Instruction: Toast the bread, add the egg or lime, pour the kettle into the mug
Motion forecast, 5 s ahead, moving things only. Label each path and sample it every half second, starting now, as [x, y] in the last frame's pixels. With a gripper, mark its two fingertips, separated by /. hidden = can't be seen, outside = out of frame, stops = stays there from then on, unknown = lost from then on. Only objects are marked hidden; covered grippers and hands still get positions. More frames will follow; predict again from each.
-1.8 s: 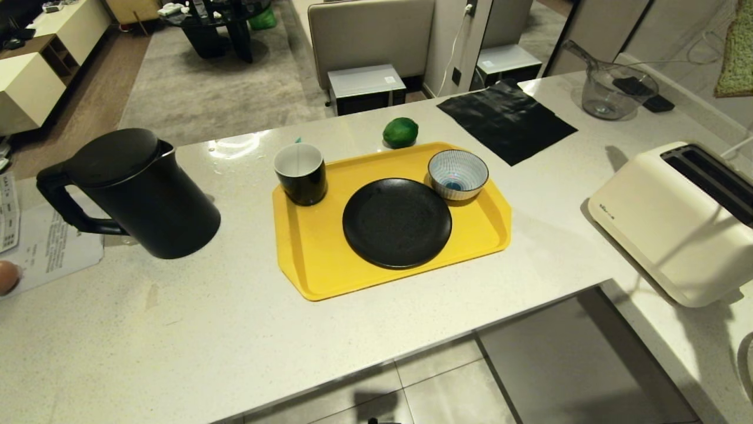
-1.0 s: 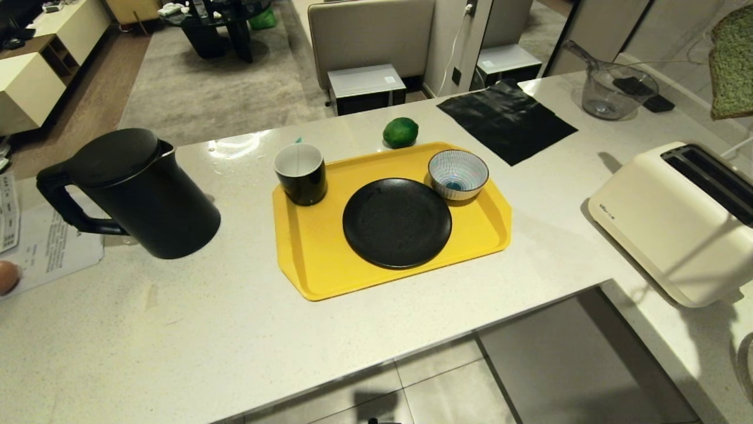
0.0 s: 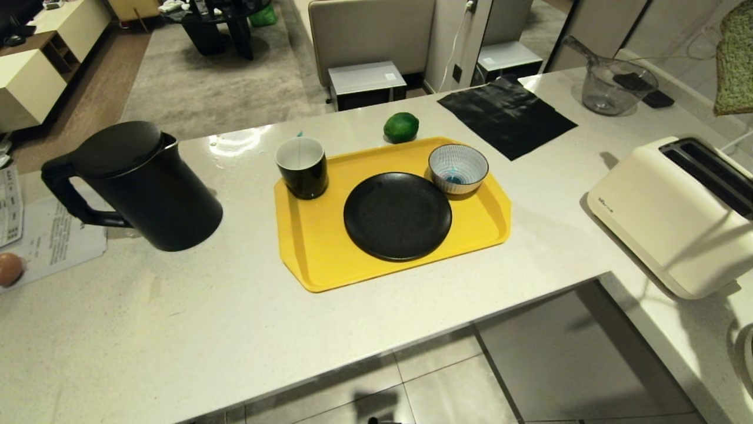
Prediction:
green bread slice: [748, 60] [746, 56] [746, 57] [743, 60] [737, 55] [704, 36] [644, 42] [610, 39] [607, 39] [620, 42] [616, 65]
black toaster lever: hidden [749, 217] [749, 217] [713, 197] [625, 166] [601, 158] [601, 158] [601, 158] [616, 179] [620, 185] [620, 185]
robot's right gripper: outside outside outside outside outside outside [688, 70]/[690, 69] [647, 67]/[648, 67] [643, 70]/[645, 70] [662, 70]/[664, 70] [666, 96]/[667, 95]

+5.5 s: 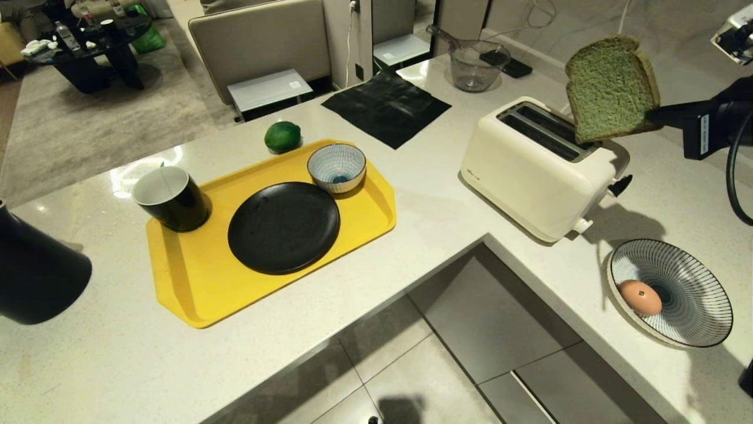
green bread slice: [612, 90] [597, 94] [581, 99] [567, 104] [571, 103] [575, 102] [575, 101] [578, 100] [572, 104] [559, 111] [556, 108]
robot's right gripper: [657, 120]/[658, 120] [646, 128]/[647, 127] [625, 136]/[626, 136] [603, 134]/[604, 134] [615, 130]/[616, 130] [617, 130]/[617, 129] [616, 130]/[617, 129] [624, 126]/[625, 125] [618, 128]/[619, 127] [592, 132]/[593, 131] [586, 131]/[586, 130]

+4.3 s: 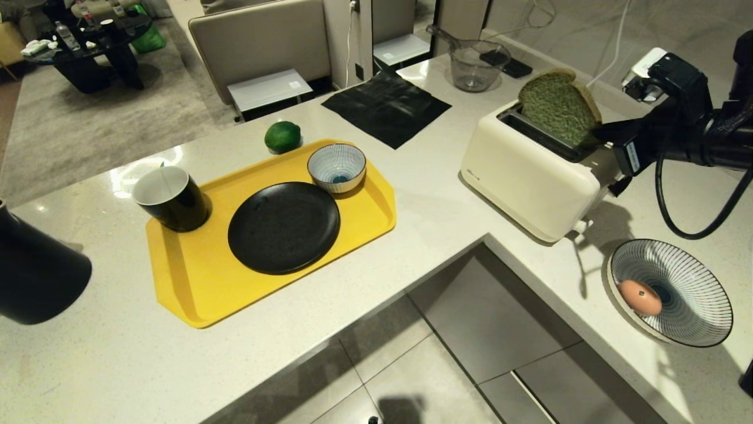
robot's right gripper: [600, 137]/[601, 136] [586, 128]/[587, 128] [584, 140]/[585, 139] [586, 139]/[587, 138] [582, 142]/[594, 135] [574, 146]/[613, 122] [571, 149]/[619, 118] [564, 120]/[617, 89] [554, 111]/[608, 82] [570, 91]/[626, 71] [603, 70]/[663, 57]

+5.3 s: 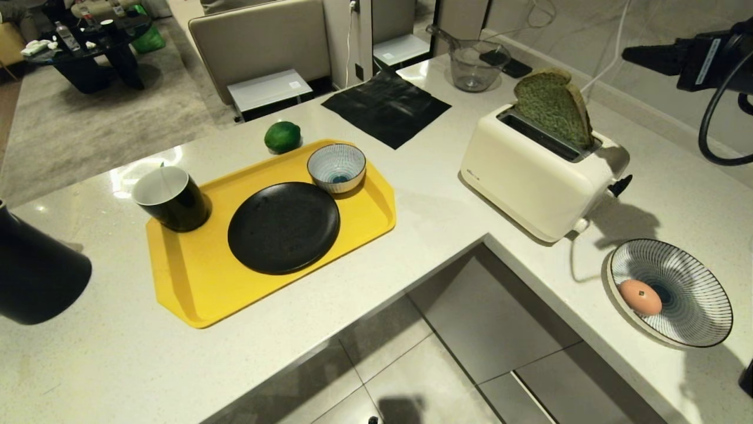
black toaster lever: [620, 185] [620, 185] [620, 185] [620, 185] [620, 185] [620, 185] [618, 186] [612, 192] [606, 198] [607, 197] [612, 191]
robot's right gripper: [631, 59]/[683, 51] [710, 74]/[713, 74] [685, 175]/[686, 174] [663, 179]/[663, 179] [643, 190]/[644, 190] [632, 184]/[632, 184] [623, 188]/[624, 188] [615, 195]/[616, 194] [608, 203]/[609, 203] stops

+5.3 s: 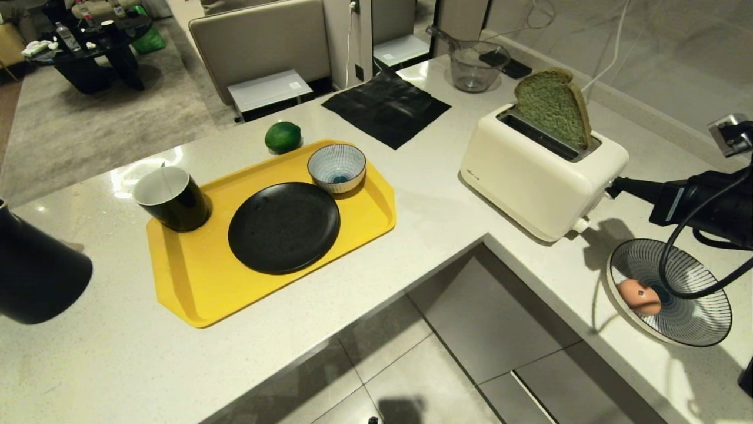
robot's right gripper: [620, 188]/[621, 188] [646, 147]/[646, 147] [634, 115]/[655, 106] [585, 119]/[629, 89] [555, 115]/[605, 79] [555, 110]/[586, 88] [554, 100]/[555, 99] [565, 94]/[566, 94] [588, 96]/[589, 96] [597, 113]/[598, 112] [598, 117]/[599, 117]

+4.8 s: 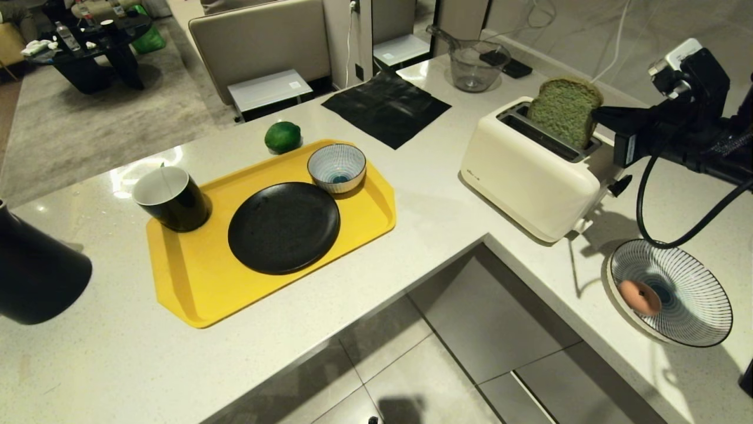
green bread slice: [565, 117] [566, 115] [568, 118] [568, 118] [568, 118] [568, 118] [568, 118] [568, 119] [565, 124] [560, 132] [557, 138]
black toaster lever: [620, 185] [620, 185] [620, 185] [620, 185] [620, 185] [620, 185] [620, 185] [619, 186] [614, 190] [605, 200] [599, 207]
robot's right gripper: [597, 118]/[598, 118] [597, 116]/[605, 111] [588, 125]/[627, 101] [632, 116]/[692, 97] [689, 156]/[700, 154] [676, 167]/[677, 166] [639, 181]/[640, 180] [624, 180]/[624, 180] [614, 191]/[615, 191] [607, 209]/[608, 209] [601, 217]/[602, 216]

